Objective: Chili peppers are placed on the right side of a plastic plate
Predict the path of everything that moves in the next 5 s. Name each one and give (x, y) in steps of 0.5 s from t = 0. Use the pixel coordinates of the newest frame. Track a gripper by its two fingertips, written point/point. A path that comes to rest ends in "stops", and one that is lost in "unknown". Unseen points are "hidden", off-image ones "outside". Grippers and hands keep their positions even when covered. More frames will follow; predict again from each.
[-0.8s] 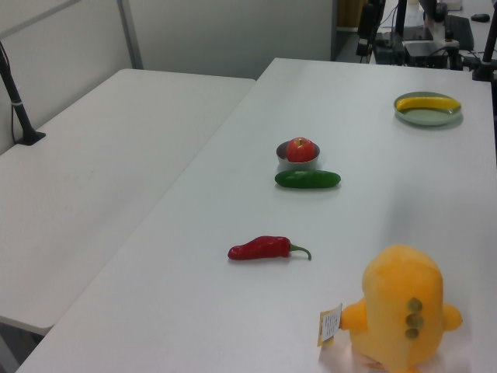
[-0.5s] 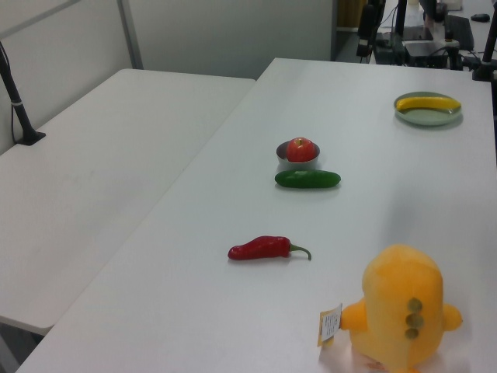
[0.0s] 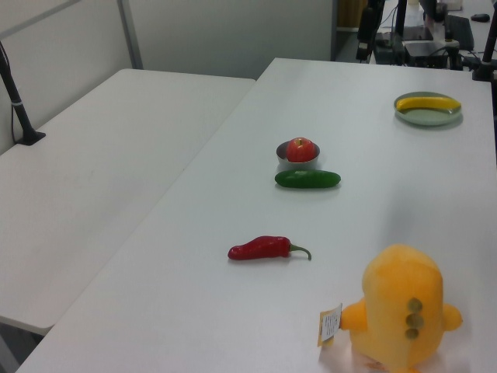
red chili pepper: (266, 248) (266, 248) (266, 248) (266, 248) (266, 248) (266, 248) (266, 248) (264, 245) (259, 232) (272, 162) (301, 84)
gripper: (367, 48)/(360, 60) (349, 62)/(347, 75) (305, 110)/(302, 127) (278, 172)/(273, 195) (277, 212)/(274, 239) (277, 226)/(273, 255) (277, 231)/(274, 257) (275, 240)/(274, 252) (270, 232)/(268, 243) (280, 164)/(276, 173) (314, 86)/(309, 92)

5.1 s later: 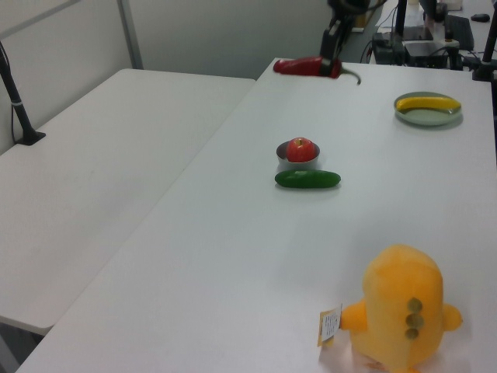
red chili pepper: (313, 68) (344, 39) (377, 21) (405, 33) (424, 49) (430, 66) (426, 82) (421, 90) stops
gripper: (326, 71)/(321, 77) (357, 38)/(354, 44) (389, 21)/(387, 25) (419, 27)/(418, 32) (433, 48)/(433, 53) (443, 60)/(443, 66) (434, 77)/(434, 83) (432, 74)/(432, 87) (424, 60)/(421, 75) (424, 16)/(413, 26) outside

